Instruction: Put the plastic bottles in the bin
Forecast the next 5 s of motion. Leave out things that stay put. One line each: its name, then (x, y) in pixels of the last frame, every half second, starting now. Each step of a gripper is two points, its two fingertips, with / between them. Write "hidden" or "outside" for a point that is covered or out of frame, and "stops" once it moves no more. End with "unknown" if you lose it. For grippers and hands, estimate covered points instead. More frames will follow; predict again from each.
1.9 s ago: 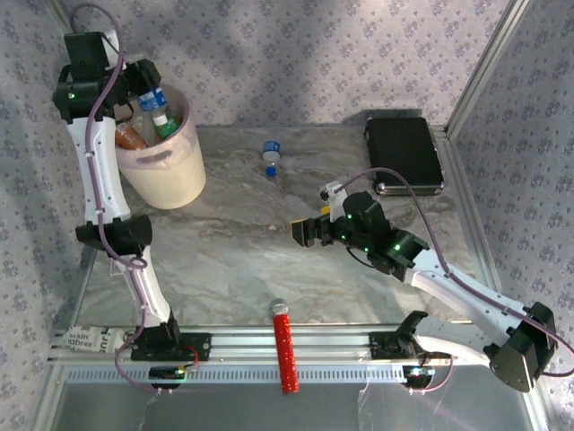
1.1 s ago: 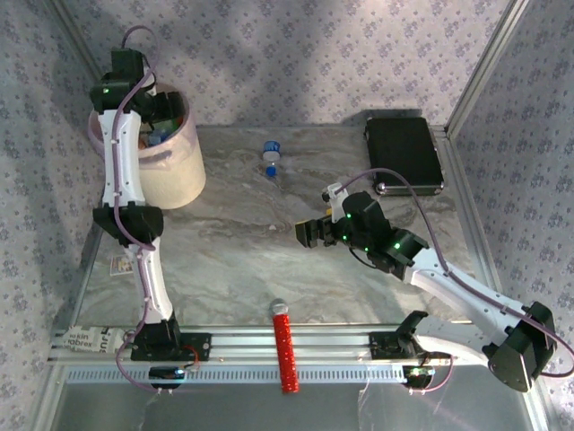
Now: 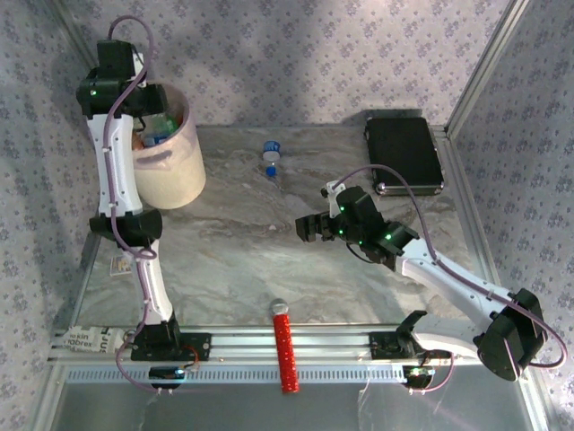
clear bottle with blue cap: (271, 156) (271, 156) (271, 156) hidden hidden hidden hidden (284, 165) (275, 171) (269, 176) (243, 163)
robot's left gripper: (142, 106)/(159, 103) (157, 113)/(172, 111) (140, 104)/(176, 100) (149, 128)/(191, 132) (165, 179)/(202, 179) (163, 184)/(199, 180) (167, 185)/(202, 180) (201, 184)/(230, 174) (239, 181)/(260, 168) (252, 183)/(273, 171) (259, 177)/(272, 170)
robot's right gripper: (300, 221)/(329, 213) (303, 216)/(332, 210) (292, 186)/(323, 185) (268, 172)/(294, 173) (264, 171)/(287, 173) (270, 169)/(284, 171) (278, 171)/(285, 172) (287, 183)/(296, 182) (274, 206)/(282, 203) stops

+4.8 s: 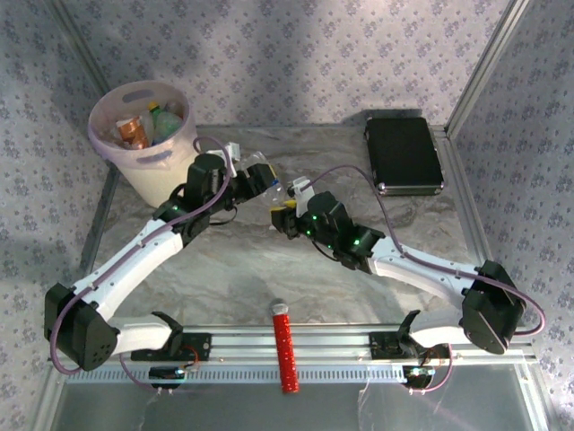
clear bottle with blue cap: (267, 180) (207, 139) (151, 106) (110, 104) (108, 108) (115, 112) (119, 109) stops
robot's left gripper: (259, 180)/(272, 172) (246, 156)/(260, 150) (125, 96)/(143, 89) (85, 91)/(104, 86) (85, 101)/(102, 97) (85, 107)/(121, 98) (88, 99)/(114, 92) (96, 98)/(124, 91) (138, 99)/(179, 107) (159, 203)/(197, 204) (150, 221)/(183, 214)
robot's right gripper: (273, 210)/(281, 206) (262, 206)/(288, 195) (284, 210)/(310, 202) (288, 214)/(314, 207) (292, 218)/(318, 211) (290, 220)/(316, 214) (288, 223)/(313, 216) (291, 219)/(317, 212) (332, 202)/(364, 199) (385, 214)/(419, 219) (392, 217)/(424, 224)

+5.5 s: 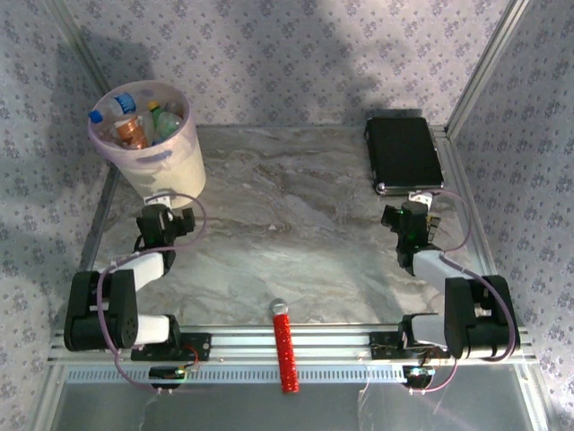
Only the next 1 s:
robot's left gripper: (153, 217)/(184, 211) (160, 211)/(190, 206) (162, 207)/(193, 204)

